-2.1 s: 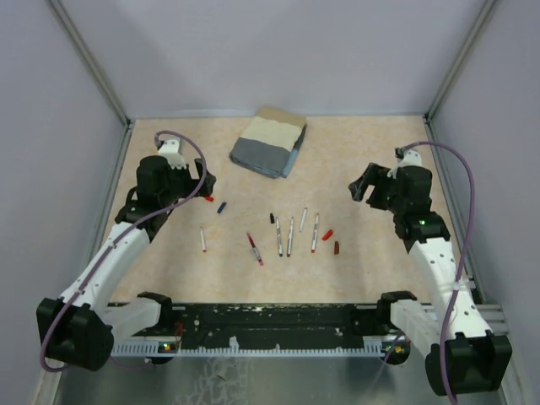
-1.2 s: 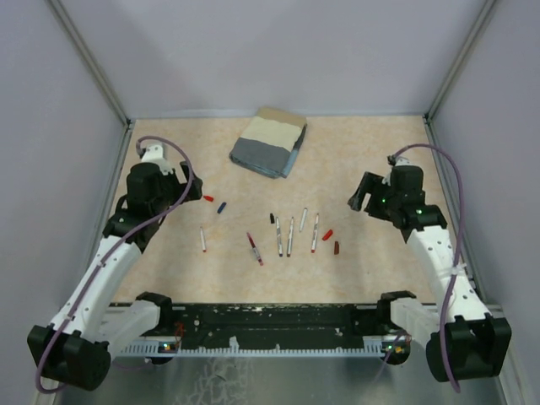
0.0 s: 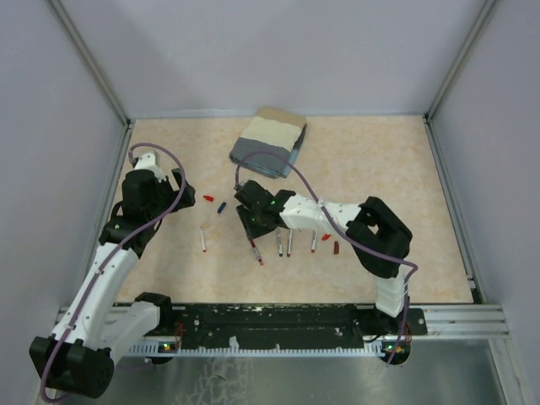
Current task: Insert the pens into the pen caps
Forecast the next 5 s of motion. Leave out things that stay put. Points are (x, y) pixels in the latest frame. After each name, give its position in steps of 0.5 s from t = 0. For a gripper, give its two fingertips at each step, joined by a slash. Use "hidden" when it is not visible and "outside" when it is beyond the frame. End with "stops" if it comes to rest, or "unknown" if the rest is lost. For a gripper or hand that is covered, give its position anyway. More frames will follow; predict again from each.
red pen: (255, 248) (256, 248) (257, 248) (265, 239) (277, 222) (269, 214) (262, 210) (259, 208) (256, 196) (253, 185) (252, 178)
robot's left gripper: (167, 196)/(192, 189) (167, 196)/(193, 190) (167, 196)/(193, 190) (174, 193)/(200, 188) (218, 204)/(235, 204) (249, 213)/(262, 216) (265, 216)/(270, 218) (269, 214)/(269, 214) (264, 202)/(264, 202) (261, 193)/(261, 193) (259, 182)/(259, 182)
robot's right gripper: (248, 237)/(256, 234) (248, 240)/(256, 237) (250, 241)/(253, 240) (261, 236)/(262, 236) (278, 211)/(279, 211) (270, 200)/(271, 200) (264, 198)/(265, 198) (262, 198)/(263, 198) (276, 197)/(288, 197) (300, 211)/(315, 211) (296, 230)/(310, 228)

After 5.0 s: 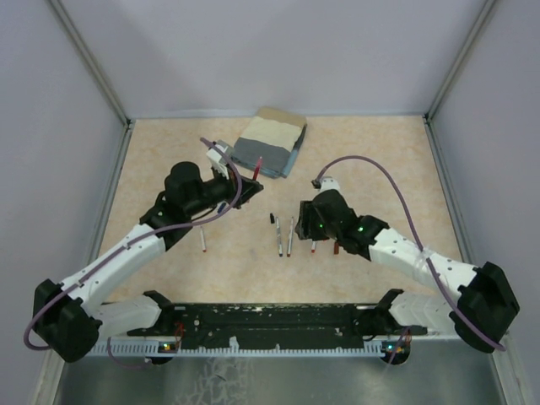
red pen: (254, 179) (223, 168) (213, 165) (215, 167) (218, 170) (221, 171) (220, 169) (220, 169) (219, 168) (219, 168) (230, 174)
robot's left gripper: (260, 184)/(260, 184) (227, 168)/(227, 168) (218, 168)/(218, 168) (225, 172)/(225, 172) (229, 175)/(229, 175) (230, 174)/(230, 174) (229, 173)/(229, 173) (229, 173)/(229, 173) (228, 172)/(228, 172) (228, 172)/(228, 172) (231, 176)/(231, 176)
robot's right gripper: (297, 228)/(311, 227) (270, 245)/(281, 242) (262, 239)/(271, 236) (307, 225)/(317, 225) (296, 233)/(306, 231) (261, 242)/(270, 239) (248, 250)/(257, 246) (248, 256)/(256, 252) (253, 255)/(257, 252) (260, 254)/(261, 254) (278, 232)/(279, 232)

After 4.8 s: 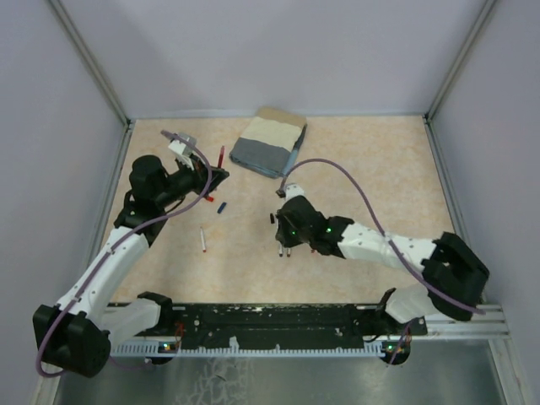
red pen: (219, 168) (246, 184) (248, 186) (236, 182) (215, 172) stops
clear pen cap: hidden (281, 220) (277, 217) hidden hidden hidden hidden hidden hidden (282, 269) (282, 269)
robot's left gripper: (227, 172)/(227, 172) (253, 191)/(253, 191) (268, 202)/(268, 202) (229, 175)/(229, 175) (222, 175)/(222, 175) (221, 177)/(221, 177) stops
robot's right gripper: (277, 236)/(279, 236) (282, 218)/(283, 217) (276, 211)/(277, 210) (273, 234)/(274, 233) (282, 260)/(283, 259) (280, 269)/(281, 268) (275, 270)/(277, 268) (274, 272)/(277, 268) (274, 271)/(280, 263) (271, 258)/(280, 252) (277, 242)/(289, 245)

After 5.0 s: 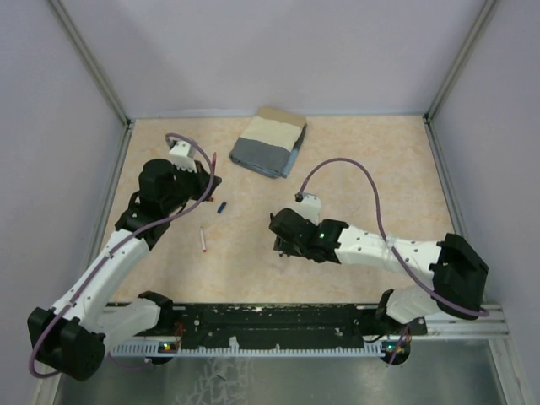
robot's right gripper: (277, 242)/(288, 244) (277, 253)/(287, 251) (271, 270)/(279, 264) (272, 270)/(276, 266) (274, 259)/(275, 259) (274, 235)/(274, 234) (282, 263)/(282, 262) (289, 277)/(288, 276) (287, 280)/(286, 280) (286, 283)/(283, 281) (287, 285)/(279, 280)

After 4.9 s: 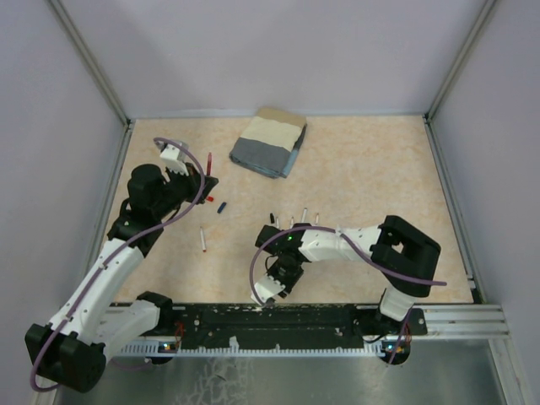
robot's right gripper: (287, 284)/(280, 280) (286, 286)/(279, 280) (276, 281)/(275, 271) (270, 244)/(287, 239) (271, 235)/(292, 246) (280, 268)/(299, 277) (280, 275)/(293, 282) (283, 278)/(291, 282) (286, 280)/(289, 281) (289, 271)/(290, 271) (308, 239)/(309, 240)

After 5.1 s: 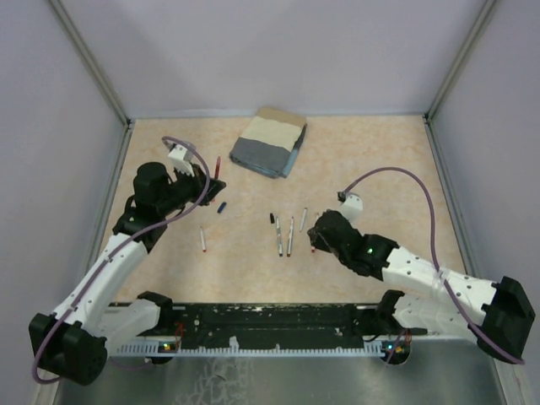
red pen: (216, 179) (234, 183) (254, 190) (269, 199) (278, 203) (282, 205) (288, 210) stops
clear pen cap: hidden hidden (316, 197) (320, 188) (322, 183) (323, 180) (323, 175) (317, 176) (312, 179) (311, 180) (308, 182)
robot's left gripper: (223, 183)/(223, 183) (240, 188)/(240, 188) (260, 195)/(260, 195) (276, 204)/(276, 204) (283, 207)/(283, 207) (291, 213)/(291, 213) (295, 217)/(295, 217) (298, 220)/(298, 220) stops
robot's right gripper: (312, 232)/(313, 232) (309, 219)/(309, 220) (313, 206)/(314, 206) (320, 189)/(321, 189) (320, 185)/(320, 185) (322, 180)/(322, 180) (321, 175)/(321, 175) (314, 176)/(314, 176) (309, 180)/(310, 179) stops

